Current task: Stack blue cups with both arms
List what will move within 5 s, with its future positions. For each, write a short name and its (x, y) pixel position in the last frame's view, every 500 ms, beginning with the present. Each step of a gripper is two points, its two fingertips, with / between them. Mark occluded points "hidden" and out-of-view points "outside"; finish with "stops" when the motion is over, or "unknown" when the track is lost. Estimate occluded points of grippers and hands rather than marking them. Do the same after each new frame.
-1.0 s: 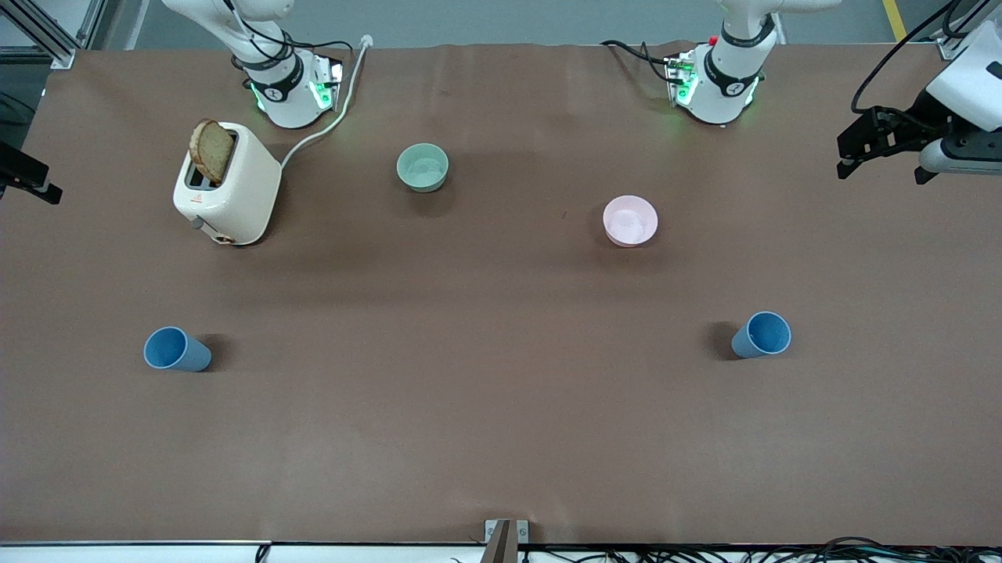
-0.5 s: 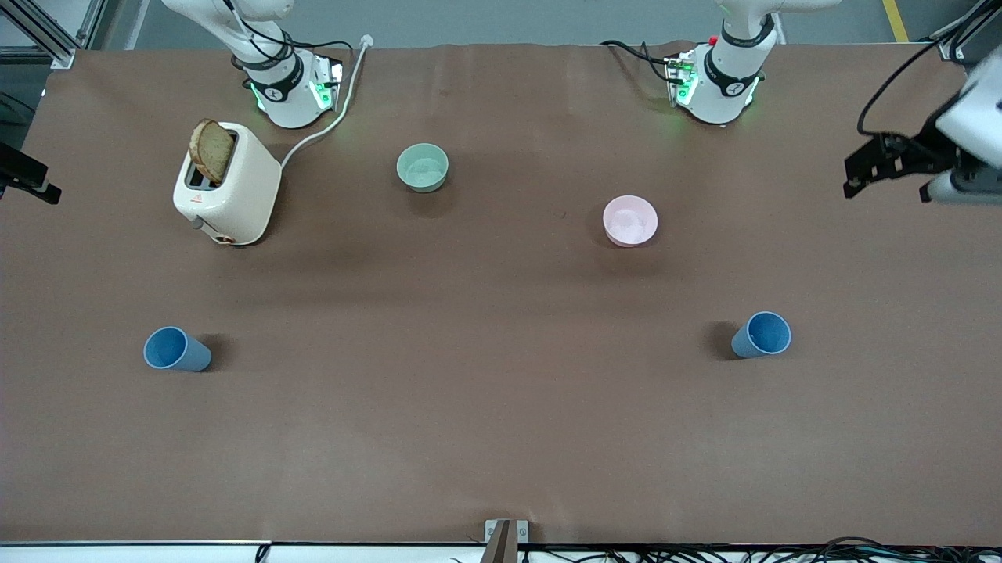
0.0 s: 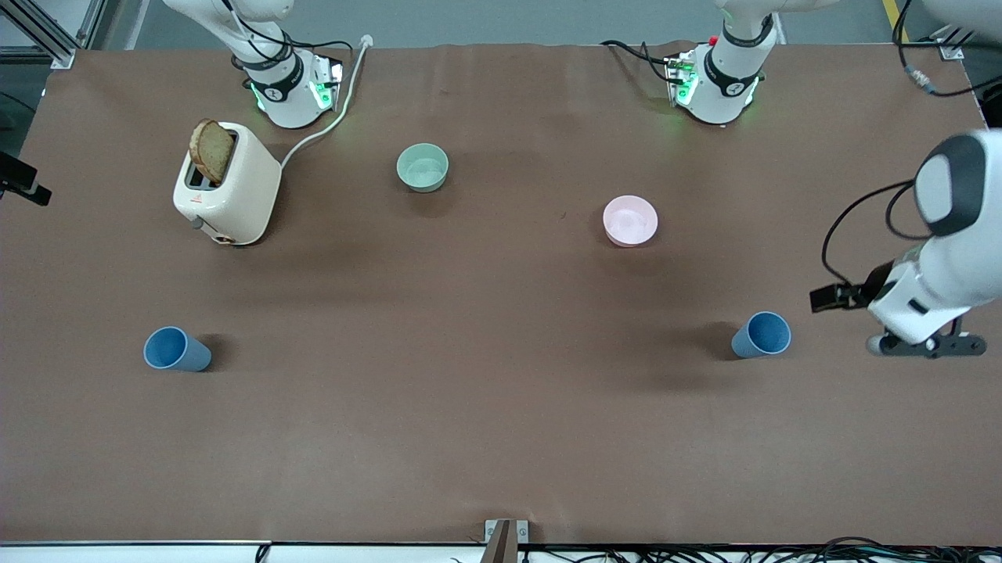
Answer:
blue cup: (177, 349) (177, 349) (177, 349) (177, 349) (180, 350) (146, 347) (107, 290) (100, 228) (202, 227) (342, 245) (456, 256)
blue cup: (761, 335) (758, 334) (754, 332) (735, 328) (642, 309) (530, 269) (493, 272) stops
robot's left gripper: (817, 307)/(873, 306) (782, 336)/(828, 335) (774, 328)/(791, 327) (761, 333)/(763, 333) (659, 308)/(661, 307) (546, 266)/(548, 265) (505, 269)/(512, 267) (529, 308)/(569, 293) (673, 290)/(734, 277) (803, 220)/(875, 215) (826, 178)/(896, 177)
robot's right gripper: outside/(48, 205) outside/(49, 295) (88, 357)/(132, 360) (136, 350)/(168, 352) (158, 353)/(160, 353) (122, 352)/(125, 352) (78, 288)/(81, 288) (66, 212)/(69, 213) (132, 222)/(135, 222) (322, 248)/(325, 248) (436, 255)/(438, 256)

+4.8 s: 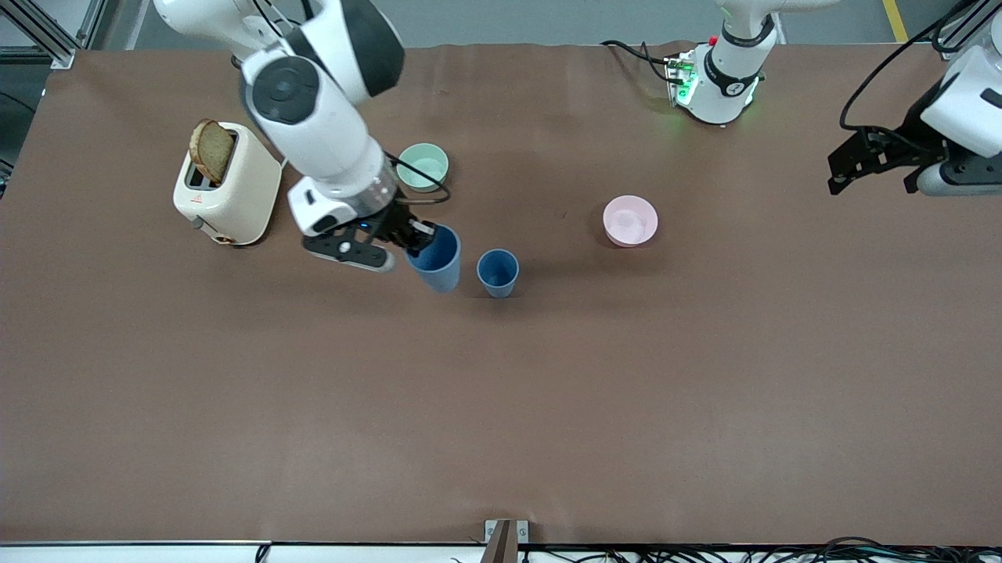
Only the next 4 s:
blue cup: (435, 258) (488, 253) (501, 252) (501, 255) (499, 262) stops
robot's right gripper: (414, 254)/(416, 254) (473, 248)/(475, 248) (480, 248)/(482, 248) (480, 248)/(484, 249) (436, 264)/(472, 271) (211, 256)/(262, 271) (54, 219)/(111, 232) (22, 212)/(83, 221) outside/(49, 203)

